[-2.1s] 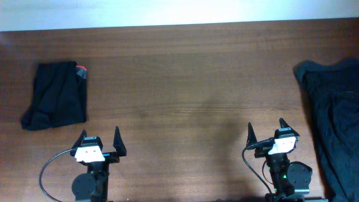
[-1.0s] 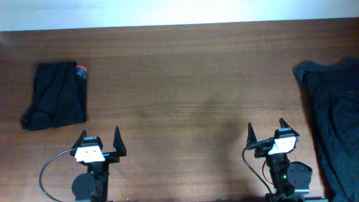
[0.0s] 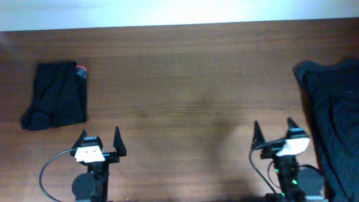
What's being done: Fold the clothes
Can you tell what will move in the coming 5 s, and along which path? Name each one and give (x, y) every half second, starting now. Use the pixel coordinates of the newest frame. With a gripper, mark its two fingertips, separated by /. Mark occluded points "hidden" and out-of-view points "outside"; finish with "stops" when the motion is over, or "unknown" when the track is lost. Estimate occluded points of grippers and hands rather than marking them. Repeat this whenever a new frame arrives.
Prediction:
black shorts: (335, 125) (335, 125) (335, 125) (335, 125) (335, 125) (335, 125) (335, 125) (335, 125) (290, 118) (244, 111) (217, 108)
robot's right gripper: (259, 121)/(290, 118) (283, 83)/(322, 84) (296, 57)/(324, 57) (300, 77)/(320, 78) (300, 82)/(321, 83) (307, 84)/(323, 84) (307, 84)/(322, 85) (314, 83)/(314, 83) (294, 61)/(295, 61) (188, 58)/(188, 58) (117, 98)/(129, 88)

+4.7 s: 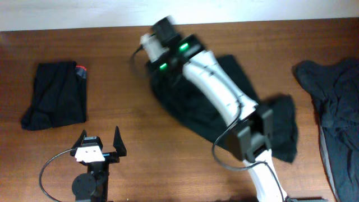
black shorts: (225, 108) (212, 108) (201, 109) stops
robot's right gripper: (149, 74)/(150, 74) (118, 98)/(133, 84) (198, 64)/(223, 57) (261, 75)/(286, 83) (247, 96)/(268, 106) (241, 98)/(263, 105) (236, 103)/(264, 108) (231, 121)/(243, 123) (229, 124)/(241, 127) (229, 124)/(240, 127) (227, 117)/(241, 120)

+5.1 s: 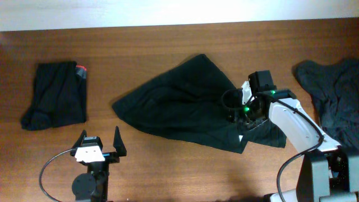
black shorts: (201, 109) (201, 109) (201, 109) (201, 109) (201, 111) (201, 118) (202, 122) stops
robot's left gripper: (86, 131)/(116, 127) (86, 131)/(116, 127) (86, 131)/(116, 127) (86, 131)/(116, 127) (86, 131)/(116, 127) (86, 131)/(116, 127) (86, 131)/(116, 127) (86, 131)/(116, 127) (92, 122)/(124, 125) (97, 88)/(129, 97) (151, 28)/(175, 39)
robot's right gripper: (227, 118)/(241, 120) (227, 123)/(240, 125) (226, 127)/(236, 129) (232, 131)/(233, 131) (216, 152)/(216, 152) (202, 178)/(203, 178) (193, 183)/(204, 181) (218, 129)/(243, 131) (236, 118)/(266, 125) stops

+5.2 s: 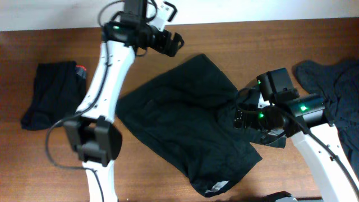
black shorts: (202, 122) (202, 122) (202, 122) (195, 113) (179, 92) (176, 89) stops
robot's left gripper: (164, 33)/(183, 43) (201, 56)/(201, 56) (200, 67)/(200, 67) (185, 57)/(185, 57) (146, 46)/(148, 46) (143, 38)/(150, 37) (122, 37)/(134, 35) (95, 49)/(108, 46) (98, 64)/(112, 61) (87, 74)/(104, 69) (84, 91)/(101, 85)
robot's right gripper: (236, 118)/(266, 125) (236, 118)/(266, 125) (236, 118)/(266, 125) (236, 118)/(266, 125) (236, 118)/(266, 125) (236, 119)/(266, 125) (232, 107)/(261, 114) (219, 107)/(244, 115) (216, 114)/(228, 119) (209, 128)/(222, 131) (215, 136)/(225, 138)

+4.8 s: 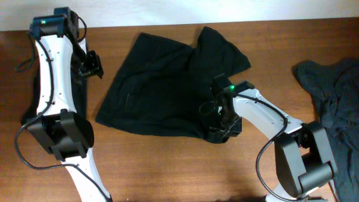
black shorts: (176, 89) (176, 89) (176, 89) (176, 89) (176, 89) (176, 88) (176, 88) (180, 94) (180, 125) (171, 149) (177, 108)
robot's left gripper: (85, 84)/(102, 78) (83, 98)/(97, 92) (95, 119)/(108, 113) (99, 121)/(102, 120) (97, 121)/(103, 118) (103, 117)/(103, 117) (95, 91)/(95, 91) (80, 61)/(80, 61) (44, 74)/(44, 74) (30, 99)/(30, 99) (91, 30)/(91, 30)
robot's right gripper: (213, 133)/(225, 135) (214, 134)/(224, 136) (213, 133)/(223, 134) (213, 132)/(223, 133) (212, 132)/(223, 134) (219, 133)/(219, 133) (225, 109)/(225, 109) (267, 96)/(267, 96) (323, 103)/(323, 103) (344, 119)/(344, 119) (277, 55)/(277, 55)

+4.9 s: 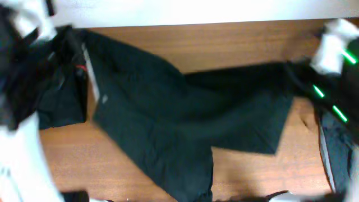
black shorts: (177, 109) (178, 100) (179, 95) stops
robot's left gripper: (85, 32)/(85, 32) (125, 32)/(125, 32) (133, 40)/(153, 37) (135, 45)/(135, 45) (132, 72)/(132, 72) (133, 83)/(133, 83) (133, 83)/(133, 83) (131, 86)/(131, 86) (126, 75)/(127, 75) stops
robot's right gripper: (287, 62)/(287, 62) (256, 38)/(256, 38) (250, 34)/(274, 38) (258, 64)/(259, 64) (248, 89)/(248, 89) (256, 83)/(256, 83) (259, 77)/(261, 78) (268, 74)/(273, 76) (250, 122)/(258, 127) (229, 134)/(234, 142) (228, 135)/(232, 145)

